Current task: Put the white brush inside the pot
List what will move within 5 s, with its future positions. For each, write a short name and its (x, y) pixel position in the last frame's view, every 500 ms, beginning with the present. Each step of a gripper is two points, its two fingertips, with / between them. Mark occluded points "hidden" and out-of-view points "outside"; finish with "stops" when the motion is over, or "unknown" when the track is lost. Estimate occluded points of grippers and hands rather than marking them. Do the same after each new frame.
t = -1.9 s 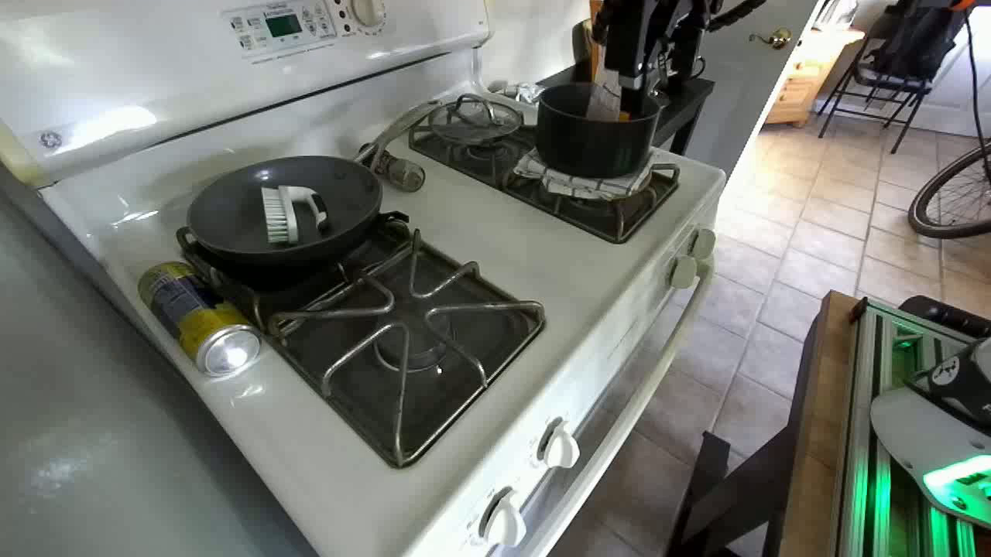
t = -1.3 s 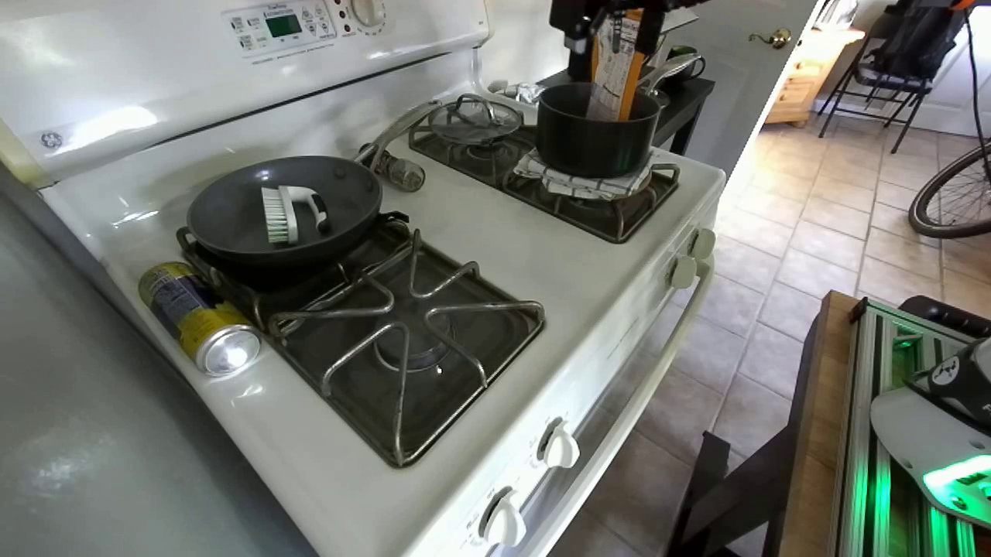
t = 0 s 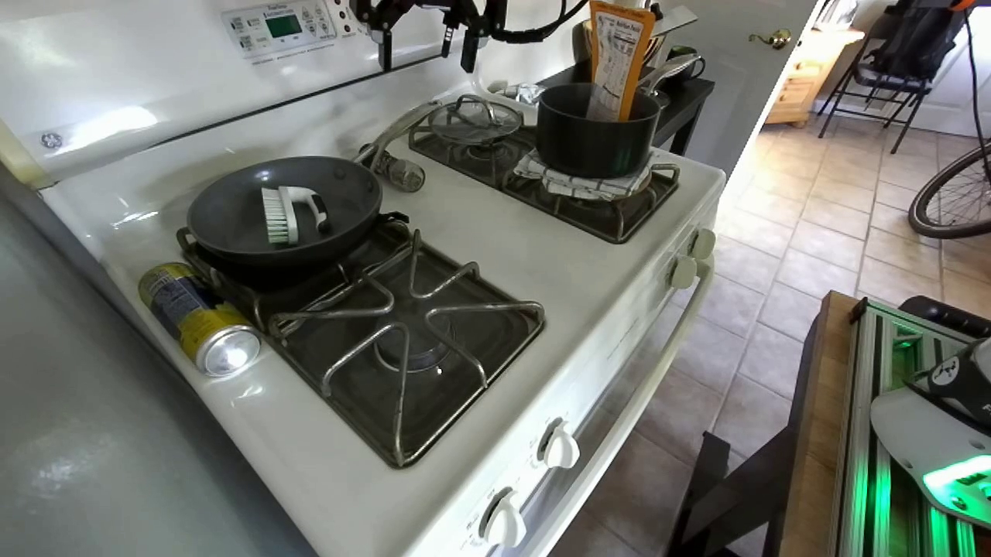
white scrub brush with green bristles: (291, 215) (291, 215) (291, 215) (291, 215) (291, 215) (291, 215) (291, 215) (286, 217) (296, 218) (298, 179) (337, 86)
gripper: (464, 68)/(390, 68) (421, 120)/(347, 125) (386, 155)/(336, 160) (352, 168)/(304, 175) (341, 188)/(303, 194) (341, 197)/(312, 202) (338, 198)/(310, 203) (332, 206)/(305, 213) (341, 217)/(326, 222) (338, 181)/(328, 185) (383, 76)/(372, 80)

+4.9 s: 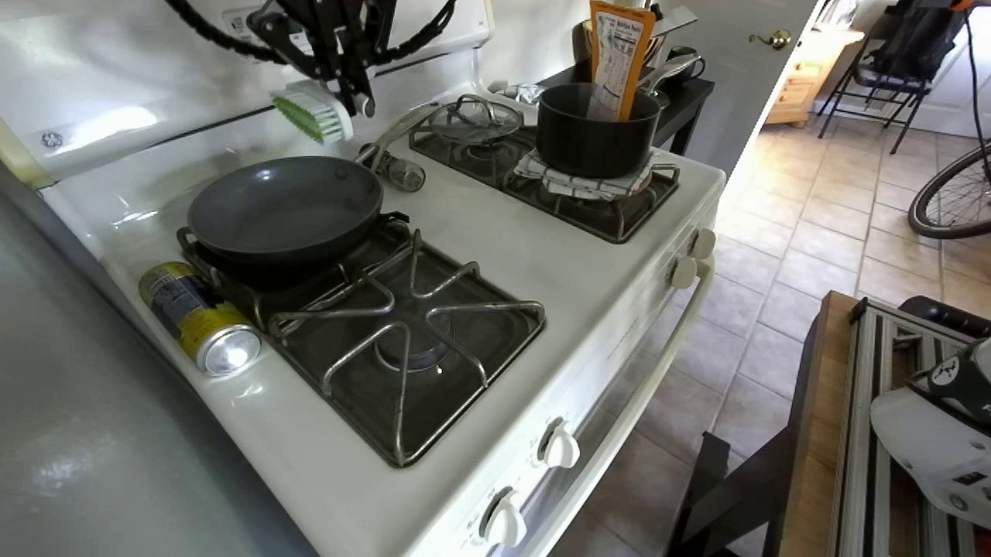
white scrub brush with green bristles: (319, 110) (386, 21) (454, 9) (489, 9) (557, 11) hidden hidden hidden hidden (693, 25) (675, 57)
gripper: (366, 105)/(356, 110) (433, 18)/(420, 22) (508, 2)/(494, 5) (540, 3)/(525, 7) outside/(597, 2) outside outside outside outside (727, 15)/(717, 21) (703, 51)/(694, 57)

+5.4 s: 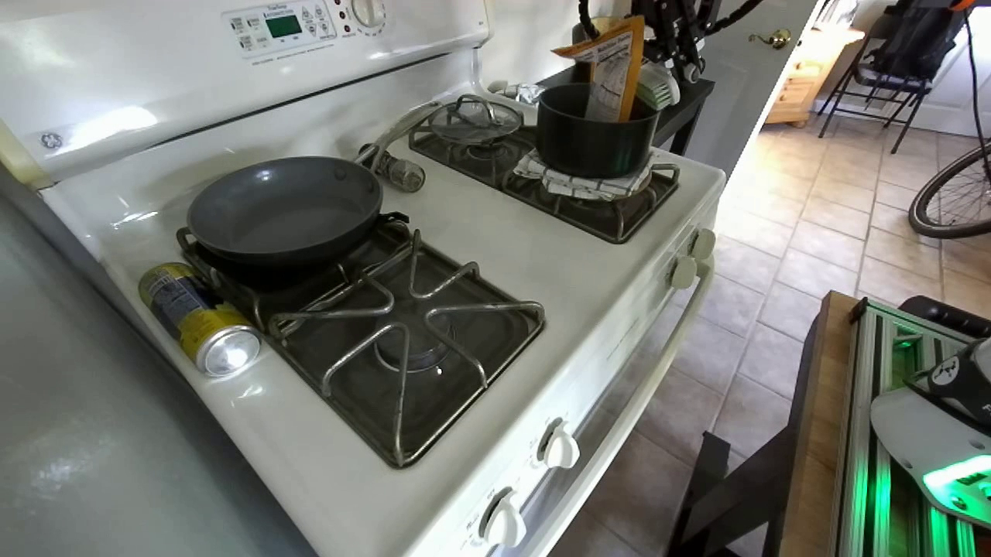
white scrub brush with green bristles: (661, 82) hidden hidden hidden hidden (581, 28) (576, 46) (569, 71) (569, 92) (592, 76) hidden
gripper: (694, 70)/(685, 76) (690, 39)/(681, 45) outside outside outside outside (595, 0)/(593, 11) (582, 37)/(581, 48) (582, 52)/(582, 63) (608, 28)/(607, 39) (616, 28)/(616, 49)

